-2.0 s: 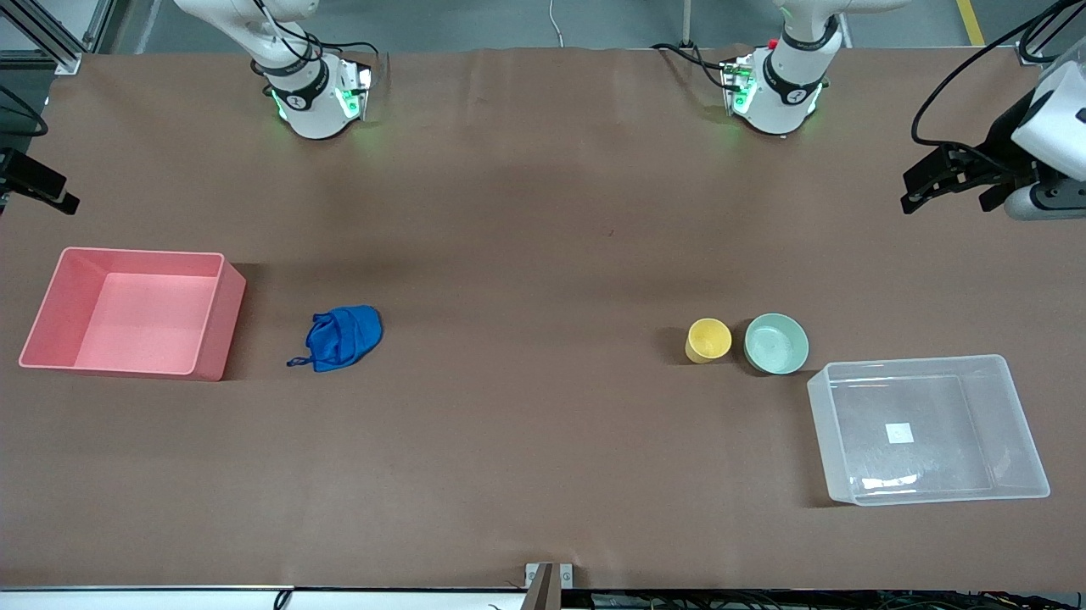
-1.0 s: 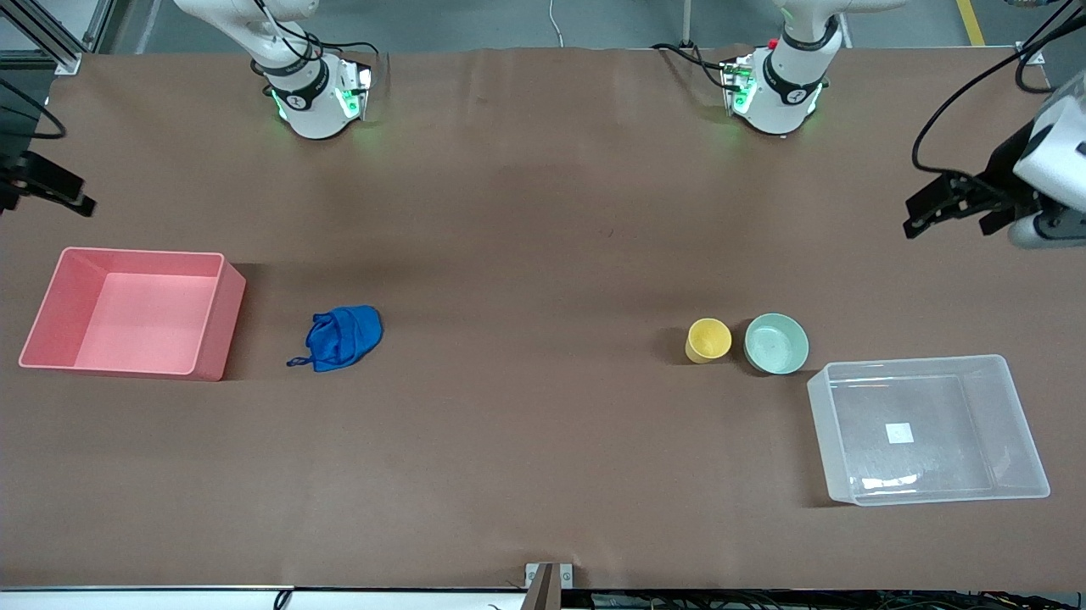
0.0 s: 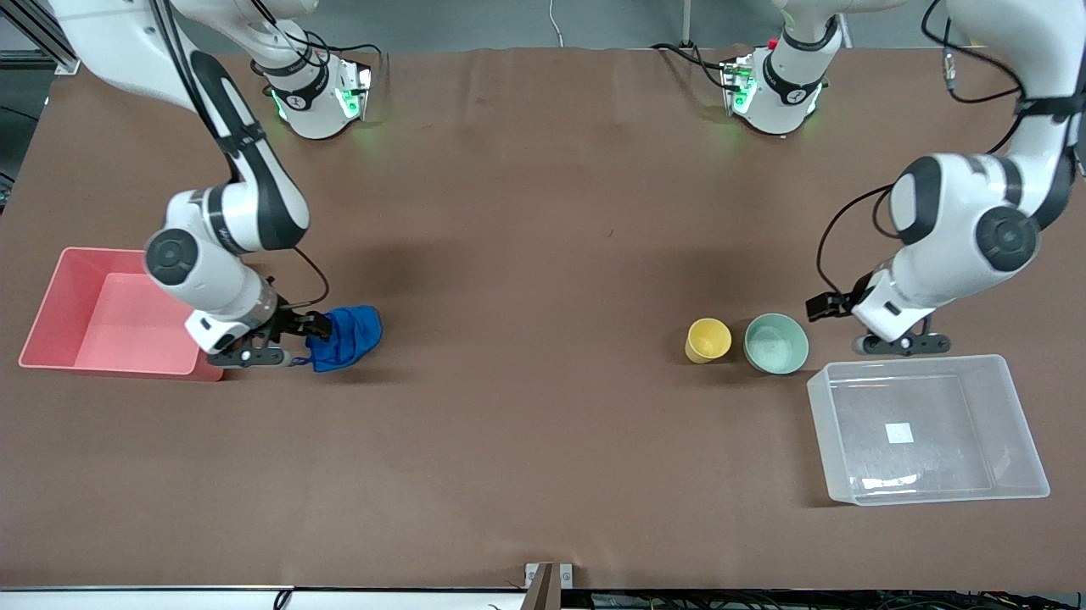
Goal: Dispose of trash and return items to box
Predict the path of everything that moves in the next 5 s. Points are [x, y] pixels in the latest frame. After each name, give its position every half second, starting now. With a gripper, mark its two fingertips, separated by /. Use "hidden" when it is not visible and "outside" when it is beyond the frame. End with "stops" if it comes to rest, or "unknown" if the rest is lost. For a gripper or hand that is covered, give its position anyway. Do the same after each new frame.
crumpled blue cloth: [343, 336] [343, 336] [341, 334] [310, 323] [168, 288] [120, 309] [168, 327] stops
mint green bowl: [776, 344] [776, 344] [776, 344] [779, 344] [808, 352] [886, 386] [895, 423] [874, 432] stops
robot's left gripper: [812, 317]/[860, 316] [787, 331]/[831, 331] [779, 344]/[817, 344] [793, 349]/[801, 349] [839, 351]/[840, 352] [923, 394]/[925, 394] [928, 429]/[930, 429] [904, 437]/[907, 437] [914, 441]/[948, 446] [912, 392]/[965, 399] [823, 318]/[873, 325]
robot's right gripper: [280, 338]/[325, 336] [304, 337]/[345, 335] [333, 336]/[347, 337] [301, 324]/[309, 325] [132, 282]/[142, 282] [103, 309]/[111, 308] [141, 321]/[172, 317] [74, 294]/[130, 291] [28, 238]/[90, 247] outside/[24, 200] outside/[40, 203]

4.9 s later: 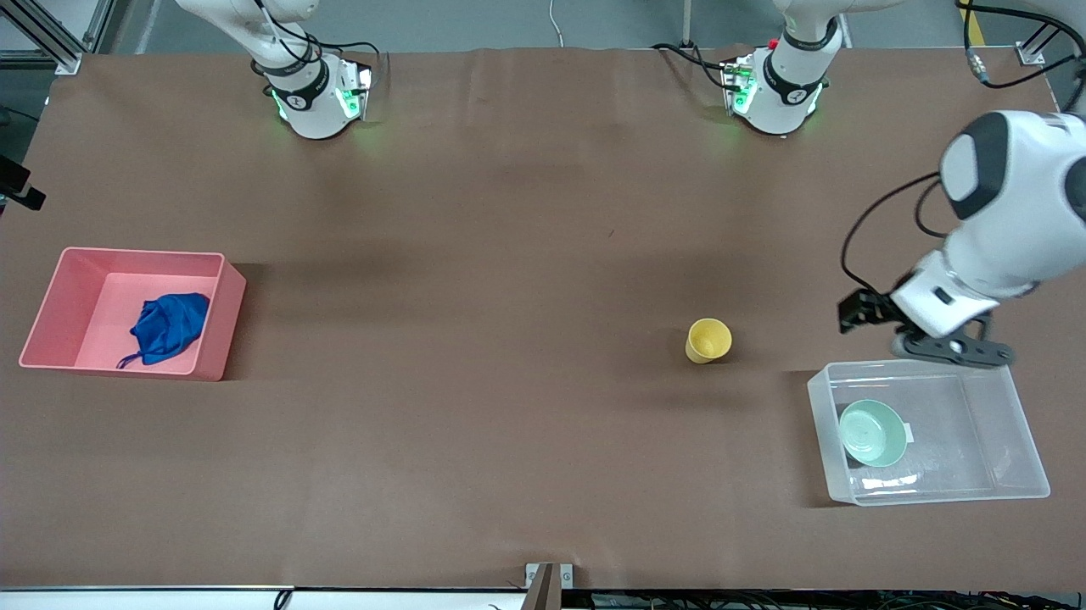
yellow cup: [708, 341] [708, 341] [708, 339] [709, 337] [709, 336] [742, 354] [840, 388] [900, 414] [891, 423] [883, 434] [882, 435]
robot's left gripper: [844, 329]/[896, 336] [773, 323]/[819, 330] [723, 329]/[761, 337] [720, 338]/[729, 340] [723, 340]/[727, 341] [756, 359]/[758, 360] [862, 393]/[864, 394] [926, 426]/[928, 426] [911, 429]/[913, 430] [896, 439]/[919, 445] [914, 428]/[969, 439]

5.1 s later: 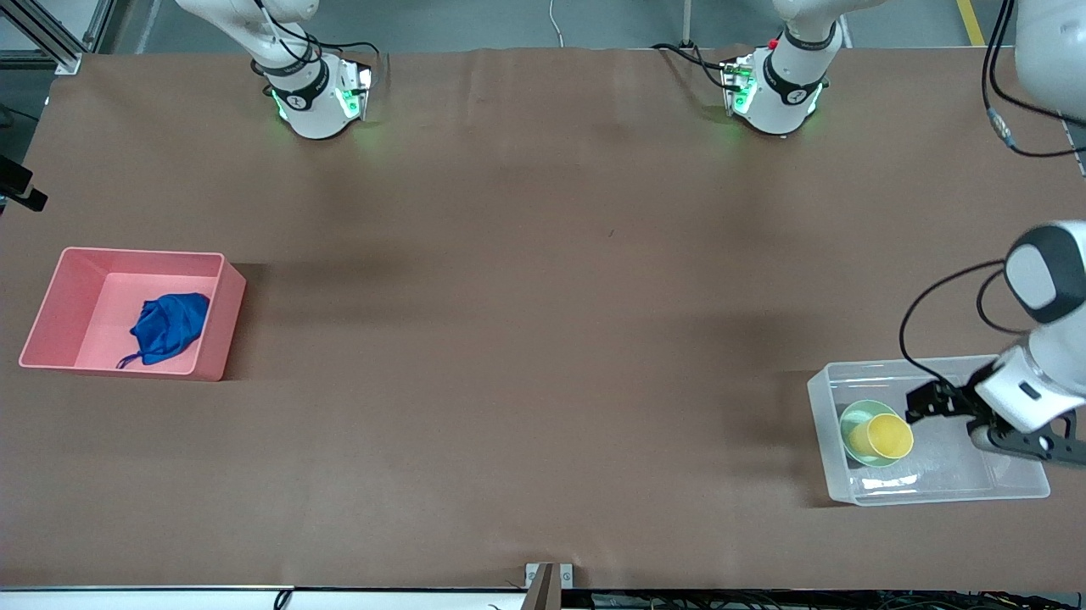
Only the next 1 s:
robot's left gripper: [910, 419]/[967, 430] [872, 351]/[934, 361] [865, 302]/[933, 312]

